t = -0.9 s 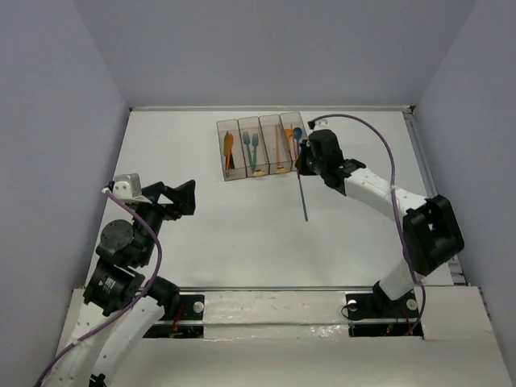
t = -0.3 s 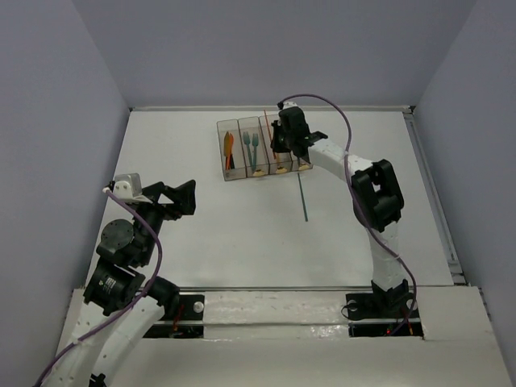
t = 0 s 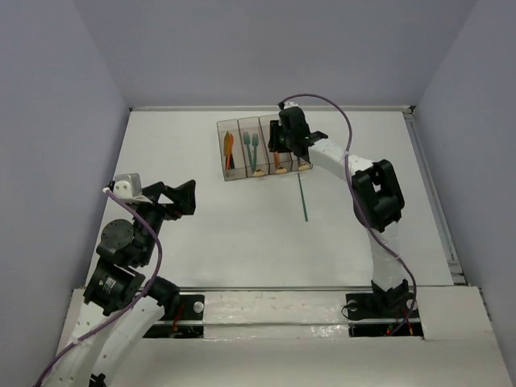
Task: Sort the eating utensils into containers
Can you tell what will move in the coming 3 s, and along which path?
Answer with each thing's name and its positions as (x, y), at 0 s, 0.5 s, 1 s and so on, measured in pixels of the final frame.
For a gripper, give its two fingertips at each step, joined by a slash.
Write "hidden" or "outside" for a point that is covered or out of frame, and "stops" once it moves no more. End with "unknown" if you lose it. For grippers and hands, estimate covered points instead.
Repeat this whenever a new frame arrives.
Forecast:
teal chopstick: (302, 197) (302, 197) (302, 197) (292, 187) (281, 177) (274, 140) (275, 144)
right gripper: (268, 150)/(271, 123) (302, 189)/(307, 164) (298, 212)/(304, 210) (290, 200)/(295, 198) (283, 189)/(285, 185) (274, 151)/(277, 148) (269, 144)/(270, 121)

